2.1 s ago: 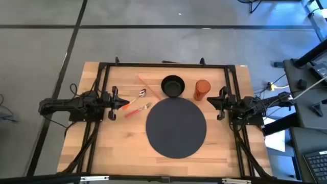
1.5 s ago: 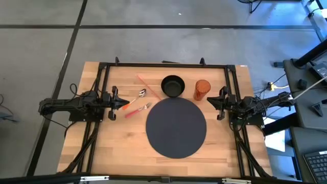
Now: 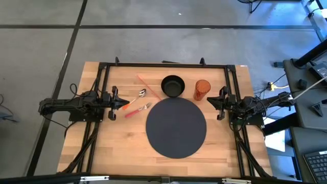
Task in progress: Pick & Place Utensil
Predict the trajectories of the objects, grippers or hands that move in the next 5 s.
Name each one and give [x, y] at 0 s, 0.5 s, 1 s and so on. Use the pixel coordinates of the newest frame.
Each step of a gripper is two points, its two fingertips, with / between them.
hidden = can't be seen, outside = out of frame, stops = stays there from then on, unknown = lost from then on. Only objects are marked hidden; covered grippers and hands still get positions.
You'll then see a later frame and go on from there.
robot's left gripper: [129, 102]/[129, 102] [129, 102]/[129, 102] [129, 102]/[129, 102] [129, 102]/[129, 102] [129, 102]/[129, 102] [129, 102]/[129, 102] [129, 102]/[129, 102] [129, 102]/[129, 102] [129, 102]/[129, 102] [127, 99]/[127, 99] [133, 88]/[133, 88]

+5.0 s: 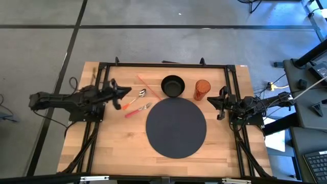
black bowl: [173, 86] [173, 86] [173, 86] [173, 86] [173, 86] [172, 85] [173, 84] [175, 91] [175, 110] [175, 120] [175, 124]
robot's left gripper: [133, 88]/[133, 88] [165, 83]/[165, 83] [173, 88]/[173, 93] [173, 93]/[173, 101] [171, 92]/[171, 100] [172, 94]/[172, 98] [171, 95]/[171, 95] [173, 107]/[173, 107] [171, 126]/[171, 126] [170, 134]/[170, 134] [171, 138]/[171, 138]

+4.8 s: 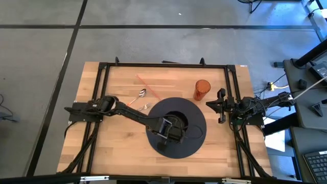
robot's left gripper: [171, 137]/[171, 137] [172, 138]/[172, 138] [172, 137]/[171, 140] [174, 139]/[171, 145] [174, 119]/[174, 119] [151, 98]/[151, 98] [139, 99]/[139, 99] [133, 98]/[133, 99] stops

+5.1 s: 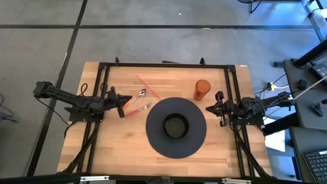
orange-handled spoon: [135, 99] [135, 99] [135, 99] [135, 99] [135, 99] [136, 98] [138, 97] [139, 96] [149, 101] [161, 107] [172, 113]
robot's left gripper: [132, 96]/[132, 97] [132, 92]/[132, 92] [138, 98]/[138, 100] [136, 97]/[140, 102] [137, 97]/[140, 102] [136, 97]/[138, 101] [138, 99]/[138, 99] [141, 96]/[141, 96] [154, 101]/[154, 101] [169, 108]/[169, 108] [174, 116]/[174, 116]

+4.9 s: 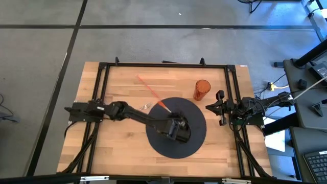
orange-handled spoon: [171, 112] [175, 116] [175, 118] [173, 118] [172, 119] [173, 122] stops
robot's left gripper: [173, 115]/[173, 115] [178, 118]/[178, 118] [177, 121]/[177, 121] [175, 119]/[175, 119] [174, 120]/[174, 120] [173, 122]/[172, 123] [168, 119]/[167, 120] [163, 112]/[163, 112] [139, 97]/[139, 97] [134, 96]/[134, 96] [135, 104]/[135, 104]

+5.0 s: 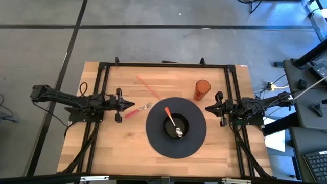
robot's left gripper: [135, 104]/[135, 104] [135, 104]/[135, 104] [135, 104]/[135, 104] [135, 104]/[135, 104] [135, 104]/[135, 104] [135, 103]/[135, 104] [136, 100]/[136, 100] [143, 111]/[143, 112] [141, 108]/[145, 114] [139, 108]/[143, 114] [138, 109]/[141, 114]

